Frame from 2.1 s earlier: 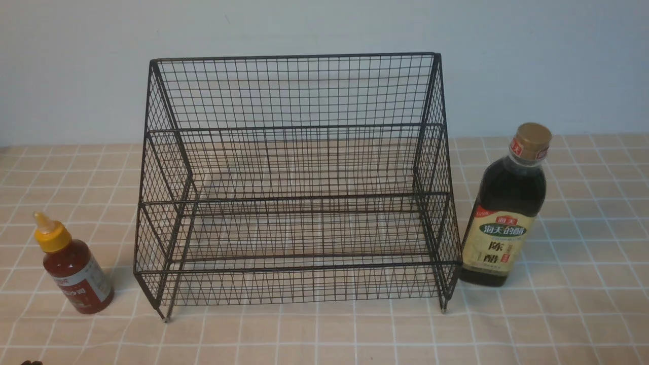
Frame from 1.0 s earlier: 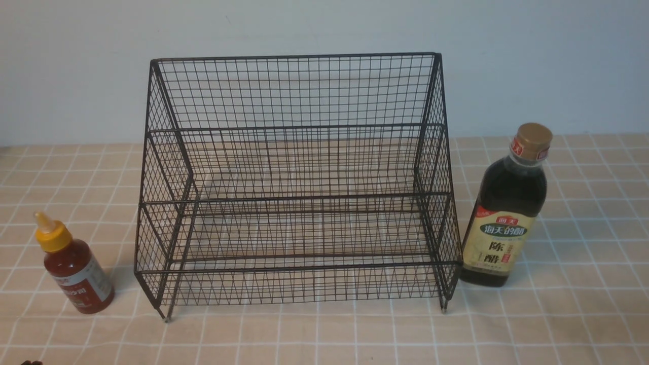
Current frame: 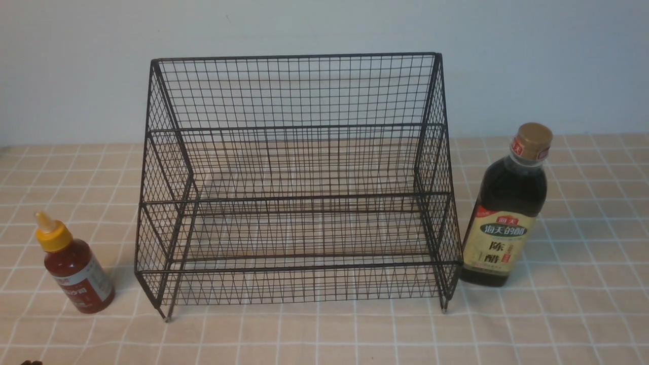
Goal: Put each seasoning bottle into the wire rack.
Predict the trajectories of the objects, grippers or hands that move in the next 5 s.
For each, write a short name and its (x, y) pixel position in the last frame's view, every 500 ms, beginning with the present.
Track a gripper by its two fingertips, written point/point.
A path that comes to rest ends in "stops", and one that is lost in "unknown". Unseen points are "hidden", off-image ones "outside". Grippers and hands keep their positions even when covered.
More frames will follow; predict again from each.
dark vinegar bottle: (505, 210) (505, 210) (505, 210) (508, 211) (488, 166) (468, 120) (438, 96) (406, 124) (394, 163) (389, 164) (388, 164)
robot's right gripper: outside (575, 109)/(594, 107) (506, 149)/(559, 133) (510, 160)/(539, 152) (563, 42)/(600, 33) outside outside (396, 68)/(422, 60) (383, 97)/(408, 89) outside outside

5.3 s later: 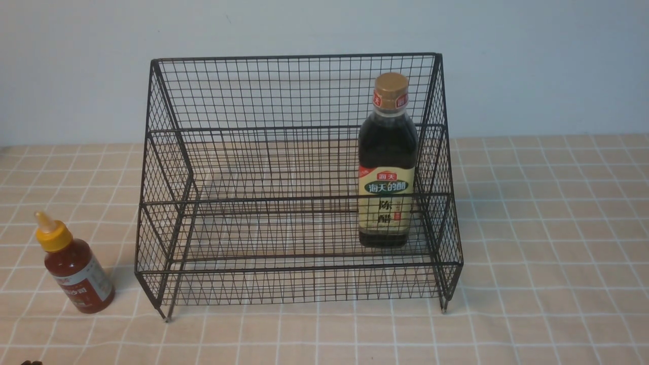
red sauce bottle with yellow cap: (75, 269) (75, 269) (75, 269) (75, 269) (75, 269) (75, 269) (75, 269) (75, 269) (75, 269) (75, 269) (73, 250)
robot's left gripper: outside outside outside outside outside outside outside (30, 270)/(30, 270) (30, 217)/(31, 217) (24, 204)/(60, 203) (23, 233)/(85, 235)

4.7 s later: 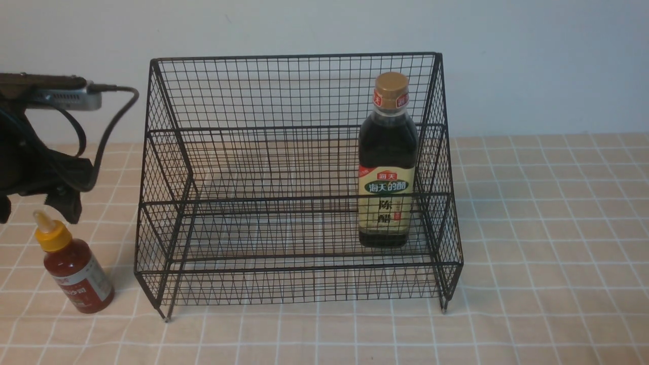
red sauce bottle with yellow cap: (75, 269) (71, 238) (67, 208) (101, 200) (161, 207) (189, 239) (199, 249) stops
robot's left gripper: (9, 214)/(70, 215) (34, 238)/(81, 239) (36, 224)/(65, 225) (5, 133)/(40, 127) (124, 166)/(154, 165) (164, 211)/(191, 212) (166, 210)/(210, 211) (123, 86)/(148, 86) outside outside (17, 341)/(17, 341)

